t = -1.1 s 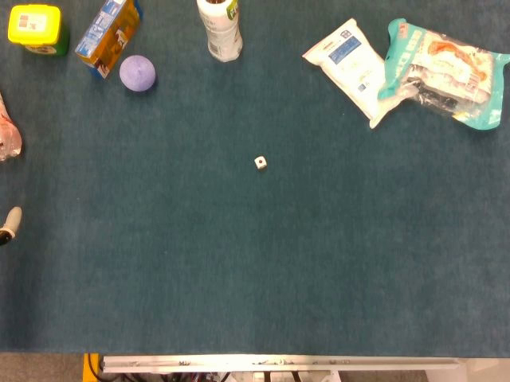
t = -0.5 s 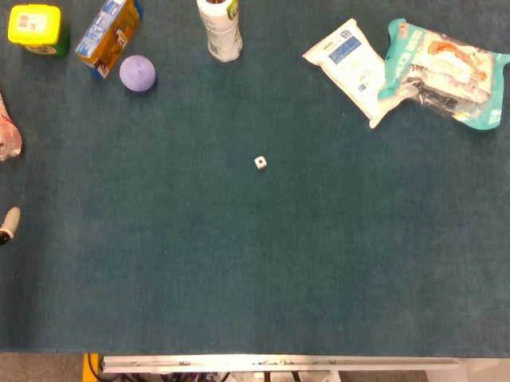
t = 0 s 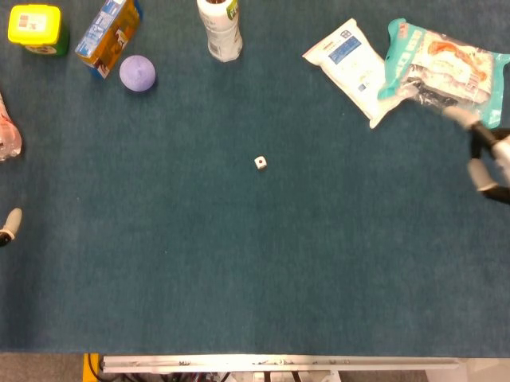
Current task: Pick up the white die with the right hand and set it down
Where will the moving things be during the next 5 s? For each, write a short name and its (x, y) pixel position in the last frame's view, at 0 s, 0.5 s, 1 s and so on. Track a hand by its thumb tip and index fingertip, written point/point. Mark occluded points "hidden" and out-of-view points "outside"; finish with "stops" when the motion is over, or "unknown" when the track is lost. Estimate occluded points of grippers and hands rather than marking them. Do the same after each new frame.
small white die: (261, 162) (261, 162) (261, 162) (261, 162) (261, 162) (261, 162) (262, 166) (265, 173) (265, 175) (269, 186) (269, 186)
left robot hand: (18, 210)/(0, 173) (22, 209)/(0, 172) (22, 210)/(0, 173) (19, 211)/(0, 173) (15, 212)/(0, 174) (11, 210)/(0, 173) (10, 210)/(0, 173) (11, 209)/(0, 172) (9, 210)/(0, 173) (10, 212)/(0, 174) (2, 208)/(0, 171)
right robot hand: (473, 162)/(445, 111) (365, 164)/(322, 135) (314, 164)/(285, 155) (289, 159)/(268, 154) (276, 159)/(258, 155) (273, 157)/(256, 153) (277, 162)/(260, 159) (286, 163)/(265, 158) (282, 171)/(265, 167) (286, 183)/(266, 177) (343, 146)/(315, 129)

